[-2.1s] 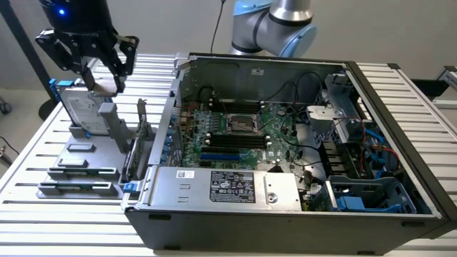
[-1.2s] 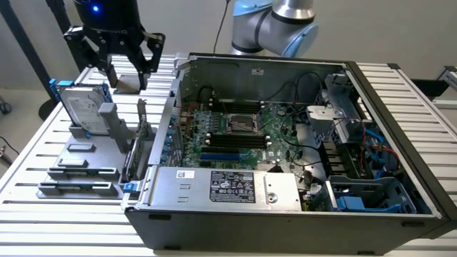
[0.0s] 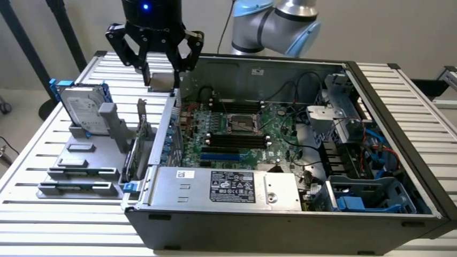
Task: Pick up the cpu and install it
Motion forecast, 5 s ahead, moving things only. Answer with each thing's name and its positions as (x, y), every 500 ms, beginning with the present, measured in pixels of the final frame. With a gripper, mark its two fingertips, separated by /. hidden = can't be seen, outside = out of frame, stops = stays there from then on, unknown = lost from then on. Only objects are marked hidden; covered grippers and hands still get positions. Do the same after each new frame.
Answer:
square silver CPU chip: (161, 83) (175, 83) (186, 83) (201, 83) (213, 84) (224, 85) (231, 85) (236, 86) (240, 86) stops
gripper: (174, 85)/(148, 83) (187, 85)/(161, 84) (199, 86)/(174, 84) (212, 86)/(187, 85) (224, 88)/(200, 86) (235, 88)/(212, 86) (242, 88)/(220, 86) (247, 89)/(225, 87) (250, 89)/(229, 87) (254, 89)/(233, 88) (254, 89)/(234, 87)

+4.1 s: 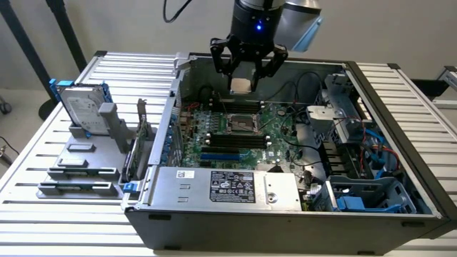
square silver CPU chip: (241, 86) (241, 86) (242, 86) (243, 86) (243, 87) (243, 91) (243, 94) (245, 95) stops
gripper: (251, 89)/(230, 88) (254, 89)/(233, 88) (254, 89)/(234, 87) (253, 88)/(234, 86) (252, 89)/(234, 88) (252, 93)/(234, 91) (253, 96)/(234, 94) (255, 98)/(236, 97) stops

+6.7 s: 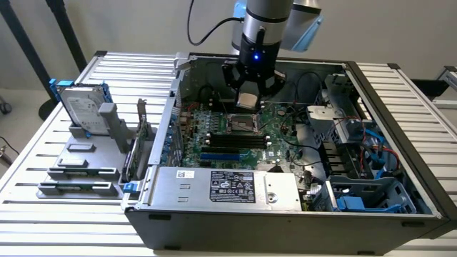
gripper: (256, 104)/(238, 100) (256, 107)/(239, 101) (256, 109)/(240, 102) (256, 110)/(240, 103) (256, 112)/(241, 103) (256, 113)/(242, 104) (256, 115)/(243, 105) (256, 115)/(244, 105) stops

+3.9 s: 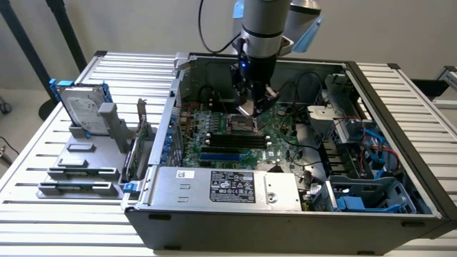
gripper: (255, 115)/(243, 105) (254, 116)/(243, 105) (253, 117)/(243, 105) (252, 118)/(243, 105) (251, 118)/(243, 106) (250, 119)/(243, 106) (249, 120)/(243, 107) (247, 121)/(243, 107) (247, 122)/(243, 109) stops

